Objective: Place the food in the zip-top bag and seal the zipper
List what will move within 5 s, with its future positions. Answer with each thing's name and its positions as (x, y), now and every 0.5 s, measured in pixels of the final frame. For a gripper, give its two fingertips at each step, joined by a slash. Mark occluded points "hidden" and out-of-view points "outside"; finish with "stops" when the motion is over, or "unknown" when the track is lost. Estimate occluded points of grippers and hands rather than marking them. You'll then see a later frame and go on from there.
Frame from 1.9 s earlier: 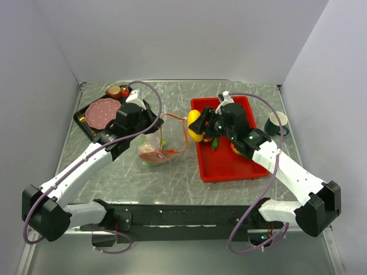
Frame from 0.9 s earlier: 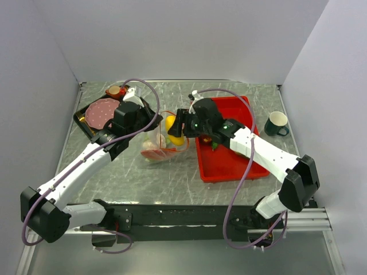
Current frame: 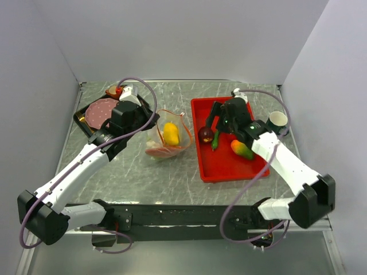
dark red apple: (206, 135) (206, 135) (206, 135) (205, 130) (204, 125) (206, 126) (206, 126) (207, 128) (209, 115) (190, 125) (177, 135)
robot's right gripper: (206, 122)/(224, 126) (203, 134)/(218, 137) (200, 134)/(213, 137) (202, 135)/(210, 137) (200, 124)/(214, 127) (199, 121)/(213, 124) (198, 124)/(211, 126) (200, 124)/(212, 127) (203, 112)/(216, 115) (181, 124)/(194, 125) (171, 122)/(186, 123)

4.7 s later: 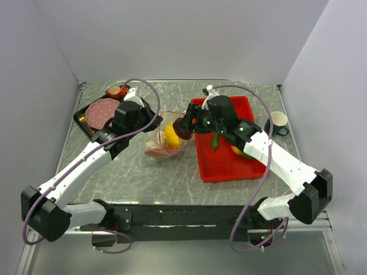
dark red apple: (183, 128) (174, 139) (168, 139) (167, 139) (167, 139) (166, 139) (166, 139) (166, 139) (166, 139) (167, 140) (169, 140)
red bell pepper: hidden hidden (232, 131) (232, 131) (232, 131) (231, 129) (231, 126) (224, 129) (213, 128) (193, 123) (182, 128)
robot's right gripper: (178, 125)/(191, 126) (175, 121)/(192, 121) (215, 119)/(232, 125) (227, 129)/(244, 134) (225, 127)/(238, 130) (224, 126)/(236, 128) (226, 118)/(239, 121) (223, 123)/(235, 127) (209, 123)/(221, 126) (189, 118)/(201, 119) (176, 123)/(188, 124)

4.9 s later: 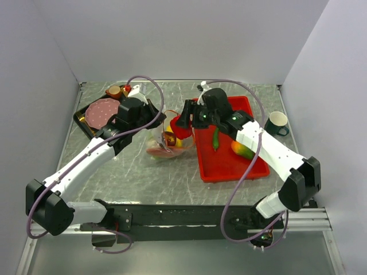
red bell pepper: (181, 127) (185, 132) (182, 139) (179, 143) (176, 145) (179, 144) (182, 143) stops
green and orange mango: (242, 150) (242, 150) (242, 150) (242, 150) (242, 150) (242, 150) (242, 150) (242, 150) (243, 149) (236, 141) (224, 130)
robot's right gripper: (176, 123)/(188, 124) (178, 117)/(195, 118) (190, 124)/(190, 124) (193, 139)/(193, 139) (175, 139)/(175, 139) (182, 137)/(185, 137) (204, 122)/(214, 124) (224, 144)/(242, 147) (231, 148)/(249, 150) (223, 140)/(238, 143) (217, 138)/(233, 142)

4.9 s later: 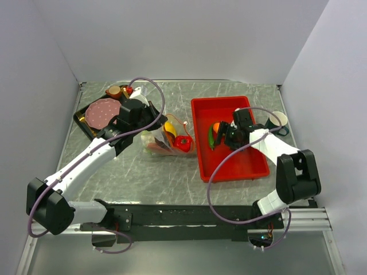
green and orange mango: (224, 130) (225, 131) (225, 132) (223, 134) (221, 131) (200, 131) (183, 132) (174, 132) (171, 128) (169, 125) (170, 124)
robot's right gripper: (215, 144)/(229, 149) (217, 123)/(233, 125) (218, 130)/(231, 130) (216, 132)/(228, 133) (218, 131)/(230, 133) (194, 128)/(206, 128) (172, 133)/(184, 133) (165, 129)/(176, 129) (175, 117)/(193, 117) (191, 141)/(195, 141) (189, 145)/(194, 145)

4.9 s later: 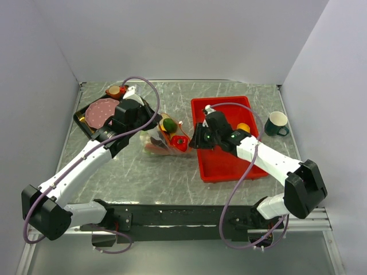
clear zip-top bag with orange zipper: (165, 137) (170, 129) (169, 121) (152, 123) (143, 129) (152, 139) (156, 140) stops
yellow oblong fruit: (171, 132) hidden hidden (163, 121) hidden hidden hidden hidden hidden hidden hidden
dark red apple: (159, 139) (166, 136) (166, 133) (143, 135) (131, 137) (144, 145) (149, 145) stops
red bell pepper: (179, 143) (172, 130) (162, 119) (154, 124) (150, 126) (164, 139) (168, 140) stops
green and orange mango: (169, 125) (179, 120) (179, 115) (149, 113) (142, 114) (157, 129) (161, 130) stops
watermelon slice: (159, 149) (172, 141) (176, 136) (155, 143) (141, 147) (150, 155) (154, 155) stops
white cauliflower with green leaves: (149, 138) hidden hidden hidden (121, 138) (136, 143) (139, 143) stops
robot's left gripper: (161, 116)/(161, 116) (161, 117)/(161, 117) (148, 112)/(148, 112) (127, 107)/(127, 107) (128, 107)/(128, 107) (146, 122)/(146, 122) (155, 119)/(155, 119) (158, 120)/(158, 120) stops
robot's right gripper: (190, 145)/(195, 145) (188, 145)/(188, 145) (165, 104)/(165, 104) (172, 118)/(172, 118) (164, 125)/(164, 125) (173, 142)/(174, 142) (191, 135)/(203, 136) (206, 140)/(217, 141) (208, 141)/(213, 141) stops

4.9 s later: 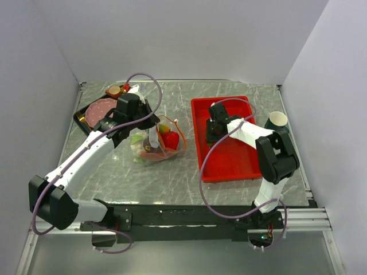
dark red apple: (151, 145) (151, 145) (153, 146) (154, 146) (157, 145) (158, 142) stops
green chili pepper: (210, 135) (205, 119) (183, 142) (177, 143) (174, 140) (171, 138) (169, 138) (166, 141) stops
watermelon slice: (155, 155) (155, 155) (156, 156) (158, 156) (162, 154) (162, 151) (159, 150) (155, 150) stops
robot's left gripper: (159, 120)/(159, 120) (160, 120)/(160, 120) (162, 120)/(162, 120) (166, 122)/(166, 122) (169, 124)/(169, 124) (168, 122)/(168, 122) (165, 120)/(165, 120) stops
robot's right gripper: (208, 141)/(212, 141) (207, 130)/(211, 130) (191, 153)/(194, 151) (185, 152)/(188, 150) (178, 144)/(181, 142) (169, 139)/(171, 138) (164, 144)/(171, 141) (168, 133)/(180, 128) (216, 125)/(233, 128) (232, 132)/(248, 134) (233, 131)/(249, 133)

